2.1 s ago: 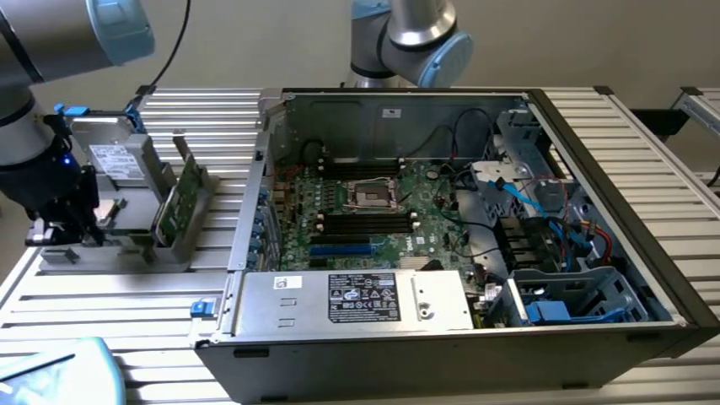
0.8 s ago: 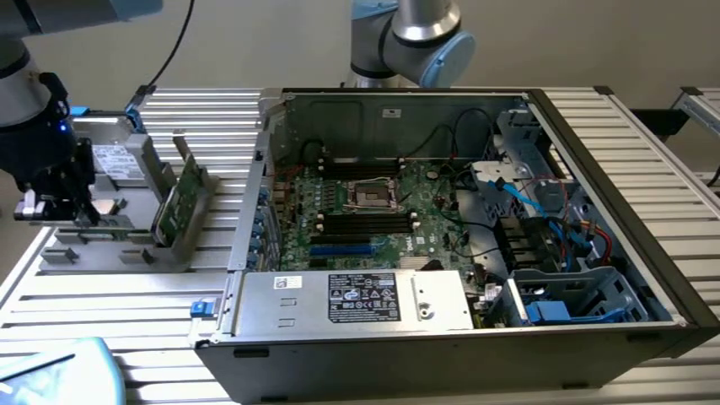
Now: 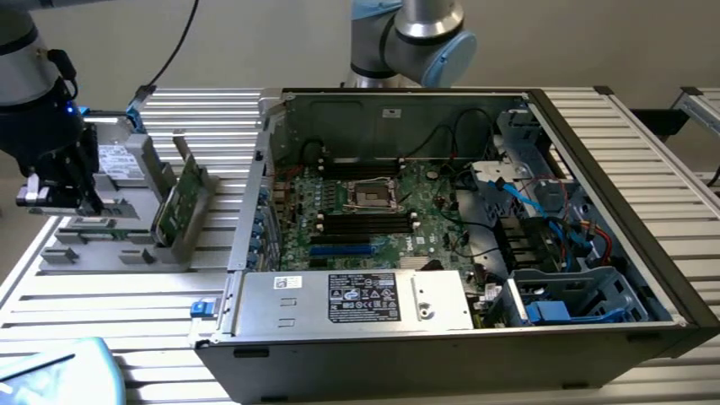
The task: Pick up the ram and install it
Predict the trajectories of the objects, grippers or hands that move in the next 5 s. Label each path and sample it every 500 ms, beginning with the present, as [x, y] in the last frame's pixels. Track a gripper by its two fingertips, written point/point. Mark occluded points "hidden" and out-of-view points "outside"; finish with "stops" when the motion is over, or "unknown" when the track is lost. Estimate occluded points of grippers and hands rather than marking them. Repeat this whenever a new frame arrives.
green RAM stick: [83, 209] [94, 204] [109, 200] [124, 197] [136, 190] [144, 176] [152, 162] [164, 148] [181, 136] [202, 132] [224, 130]
gripper: [92, 208]/[91, 211] [101, 202]/[100, 205] [118, 200]/[117, 202] [136, 197]/[135, 199] [150, 191]/[149, 193] [160, 177]/[159, 180] [170, 162]/[169, 164] [181, 146]/[181, 148] [199, 135]/[198, 138] [220, 133]/[220, 135] [242, 131]/[241, 133]

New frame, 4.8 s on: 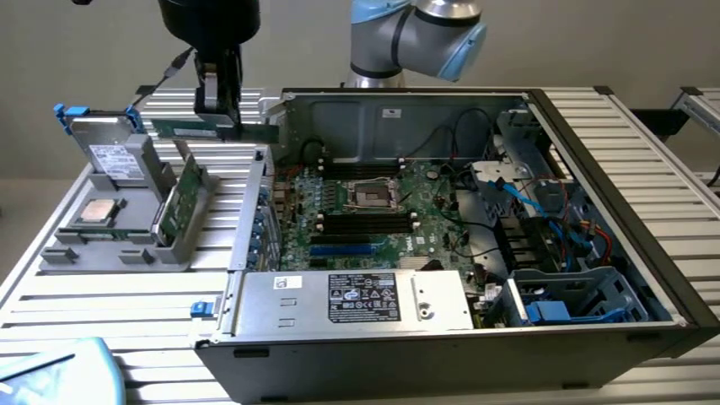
green RAM stick: [215, 130] [237, 128] [257, 127] [277, 127] [296, 127] [315, 127] [331, 127] [344, 128] [356, 128] [368, 129] [375, 128]
gripper: [233, 131]/[233, 134] [254, 129]/[254, 132] [274, 128]/[274, 130] [293, 127]/[293, 130] [312, 127]/[312, 130] [331, 127]/[331, 130] [349, 127]/[349, 130] [368, 130]/[369, 132] [384, 134]/[385, 137] [388, 134]/[388, 136] [386, 128]/[387, 131]

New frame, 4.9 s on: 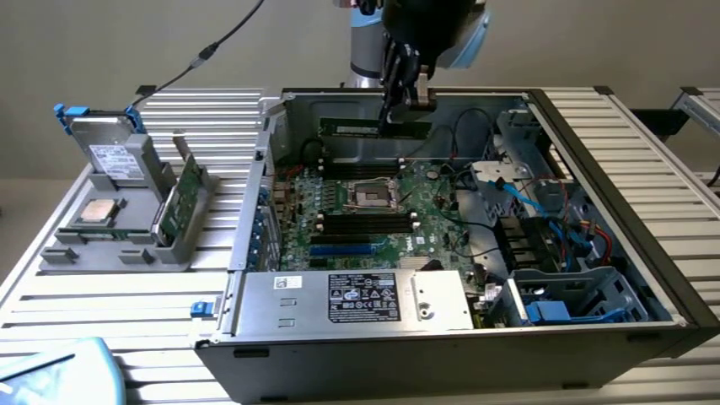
green RAM stick: [375, 128] [376, 127] [381, 128] [385, 130] [387, 132] [388, 134] [390, 136] stops
gripper: [386, 129]/[387, 131] [387, 128]/[388, 130] [394, 128]/[394, 130] [397, 130]/[398, 132] [398, 132]/[399, 135] [400, 134]/[400, 136] stops

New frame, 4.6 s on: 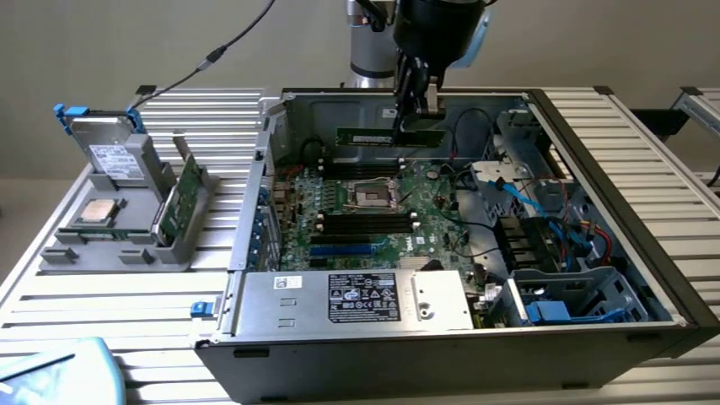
green RAM stick: [390, 137] [390, 140] [389, 143] [388, 147] [387, 150] [382, 154] [377, 159] [372, 164] [367, 169] [364, 173] [365, 177]
gripper: [400, 138]/[401, 140] [400, 138]/[401, 140] [400, 139]/[400, 141] [399, 144]/[399, 146] [398, 150]/[398, 152] [397, 155]/[397, 157] [394, 161]/[394, 163] [380, 166]/[380, 168] [372, 171]/[372, 173] [374, 173]/[374, 175] [374, 177]/[375, 179]

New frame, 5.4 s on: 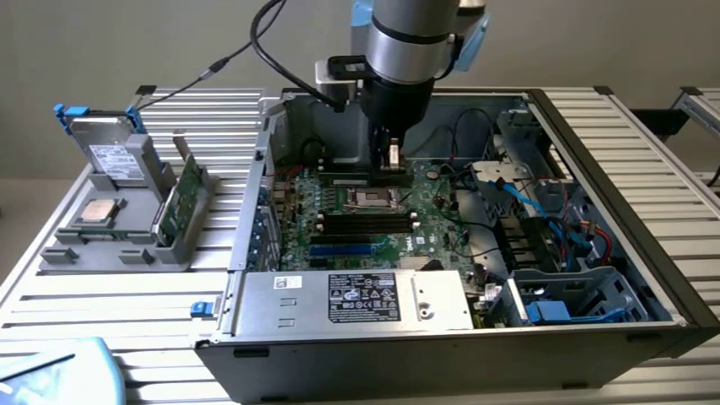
green RAM stick: [367, 180] [367, 182] [368, 182] [368, 180] [368, 182] [367, 186] [367, 189] [367, 194] [369, 198] [373, 200] [373, 203]
gripper: [375, 181]/[375, 183] [376, 183]/[376, 185] [376, 185]/[376, 187] [376, 182]/[376, 184] [375, 183]/[375, 185] [375, 186]/[375, 188] [375, 190]/[375, 192] [375, 195]/[376, 196] [377, 200]/[378, 202] stops

